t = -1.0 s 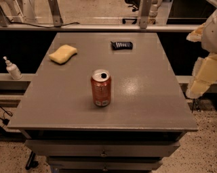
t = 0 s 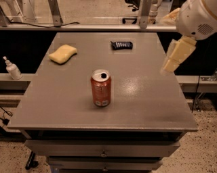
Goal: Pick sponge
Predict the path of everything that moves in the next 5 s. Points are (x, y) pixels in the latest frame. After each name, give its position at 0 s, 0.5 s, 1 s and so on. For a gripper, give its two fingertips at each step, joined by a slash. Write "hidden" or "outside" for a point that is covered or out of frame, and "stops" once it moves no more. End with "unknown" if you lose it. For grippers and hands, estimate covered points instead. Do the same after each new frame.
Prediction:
robot gripper: (163, 72)/(160, 22) (133, 63)/(132, 14) (122, 61)/(121, 11) (115, 62)/(114, 13) (94, 65)/(94, 20) (79, 66)/(81, 26) (70, 67)/(73, 31) (64, 67)/(69, 36) (57, 67)/(65, 42) (56, 62)/(61, 45) (60, 58)/(62, 45)

